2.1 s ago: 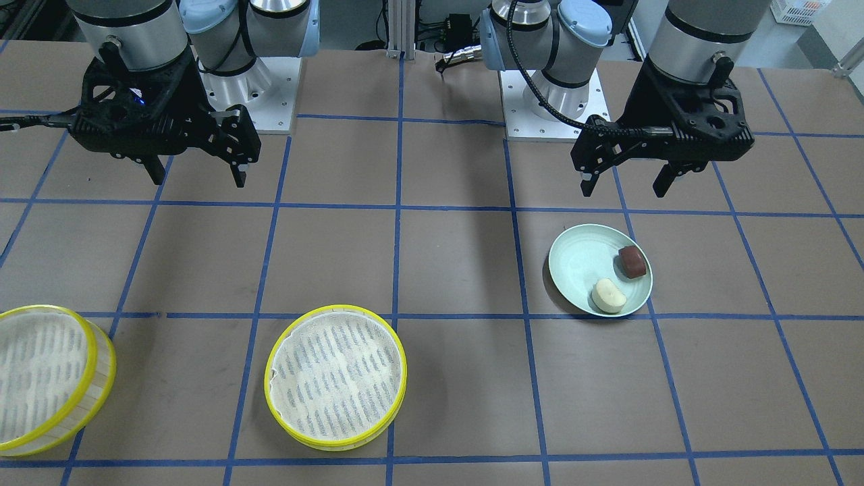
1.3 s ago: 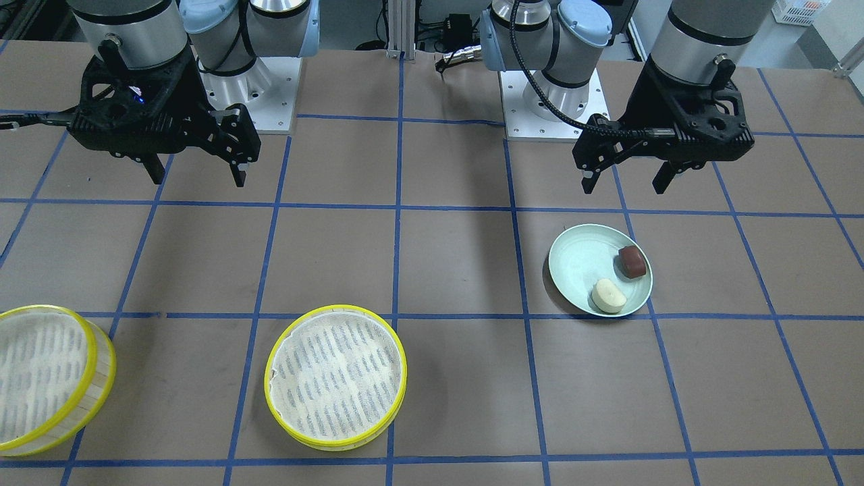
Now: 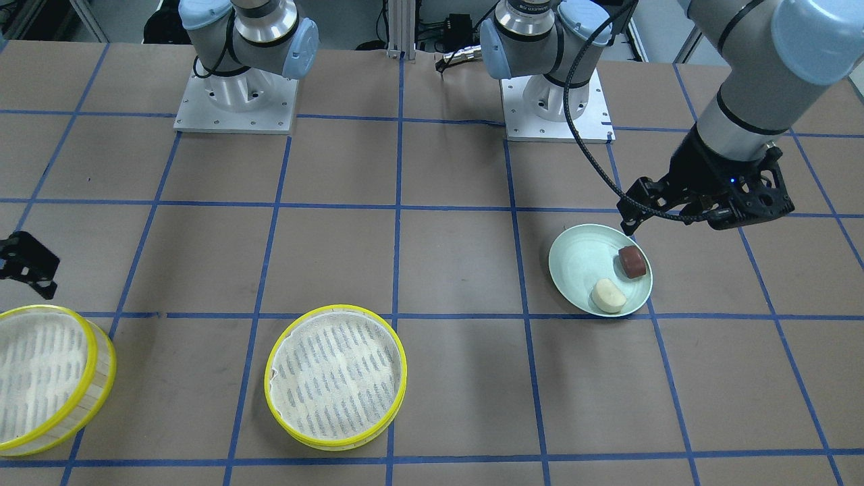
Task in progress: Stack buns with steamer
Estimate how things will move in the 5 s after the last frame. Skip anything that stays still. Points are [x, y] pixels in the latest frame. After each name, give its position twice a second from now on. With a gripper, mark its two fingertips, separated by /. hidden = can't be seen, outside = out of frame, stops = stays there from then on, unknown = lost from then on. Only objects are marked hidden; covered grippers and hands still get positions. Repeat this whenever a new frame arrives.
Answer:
white bun: [609, 296] [609, 296] [609, 296] [609, 296] [618, 304] [614, 319] [526, 334] [438, 349] [382, 359] hidden hidden
yellow-rimmed steamer tray: [38, 379] [38, 379] [38, 379] [38, 379] [39, 368] [42, 352] [44, 351] [46, 350] [54, 349] [74, 347] [112, 344]
robot's left gripper: [682, 226]/[628, 236] [666, 263]/[622, 281] [643, 278]/[605, 299] [625, 285]/[592, 302] [612, 295]/[602, 300] [625, 318]/[622, 321] [551, 339]/[549, 341] [436, 360]/[434, 361] [369, 347]/[367, 348] [369, 340]/[366, 342] [380, 336]/[356, 353]
robot's right gripper: [52, 294]/outside outside outside outside outside outside outside outside outside outside [29, 339]/[23, 339]

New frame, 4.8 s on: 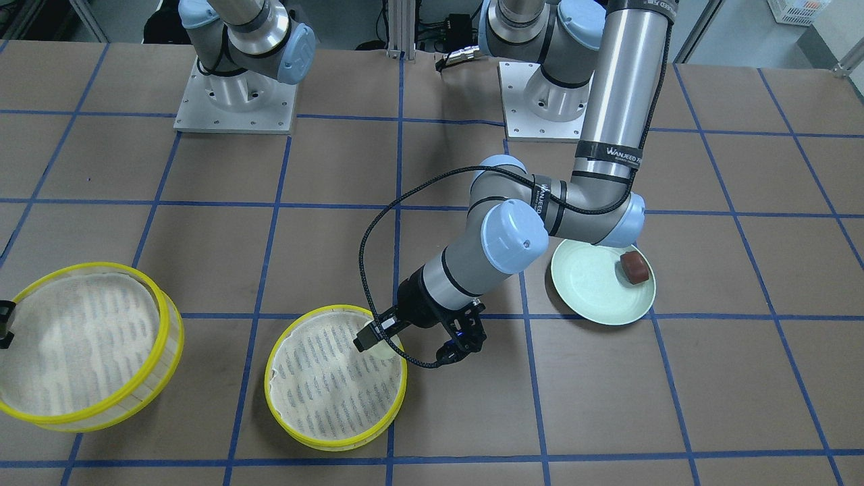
brown bun: [633, 267] [633, 267] [633, 267] hidden hidden hidden [632, 265] [632, 268] [634, 273] [638, 288] [643, 304]
yellow-rimmed steamer tray: [86, 346] [154, 340] [223, 335] [300, 337] [315, 346] [322, 355] [329, 364] stops
robot's left gripper: [376, 338]/[360, 348] [379, 339]/[350, 362] [434, 356]/[402, 380] [593, 337]/[544, 355] [694, 284]/[644, 295] [678, 266]/[636, 274] [655, 267]/[619, 276] [643, 271]/[622, 276] [641, 279]/[638, 281] [663, 297]/[659, 299] [654, 311]/[652, 312]
robot's right gripper: [9, 344]/[3, 344] [80, 328]/[73, 327] [153, 320]/[146, 319] [238, 316]/[232, 315] [261, 349]/[256, 347] [271, 351]/[265, 350] [269, 351]/[263, 349] [268, 350]/[263, 349] [266, 347]/[261, 346] [269, 347]/[257, 344] [282, 352]/[240, 339]

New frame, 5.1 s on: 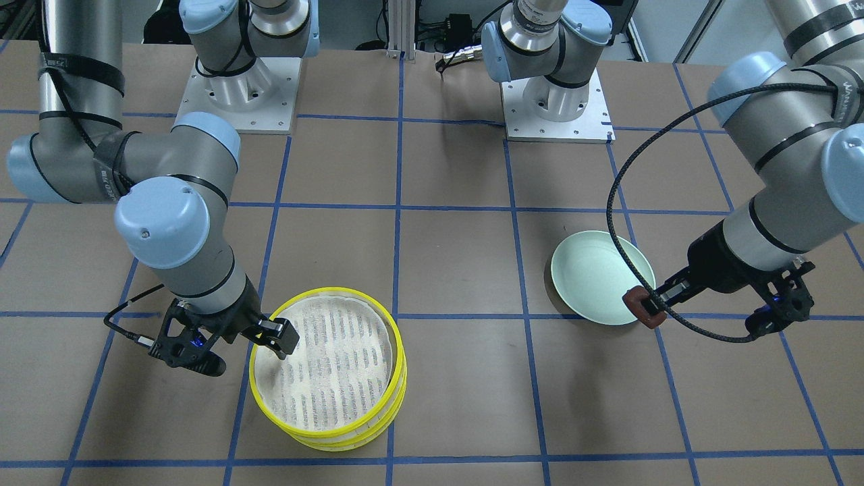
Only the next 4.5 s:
brown bun: [644, 306] [607, 316] [552, 327] [455, 343] [383, 350] [355, 359] [354, 376] [358, 372] stops
robot's left gripper: [651, 311]/[649, 312] [631, 311]/[628, 313] [563, 333]/[561, 335] [471, 350]/[469, 352] [385, 356]/[383, 357] [360, 352]/[355, 356] [383, 343]/[346, 364] [491, 345]/[450, 366] [613, 276]/[555, 289] [644, 222]/[580, 227]
robot's right gripper: [283, 353]/[238, 339] [266, 348]/[210, 333] [224, 258]/[157, 245] [258, 186]/[184, 177] [266, 182]/[194, 174] [269, 183]/[197, 175] [272, 182]/[200, 175] [277, 181]/[206, 175] [270, 181]/[197, 180] [261, 176]/[187, 179]

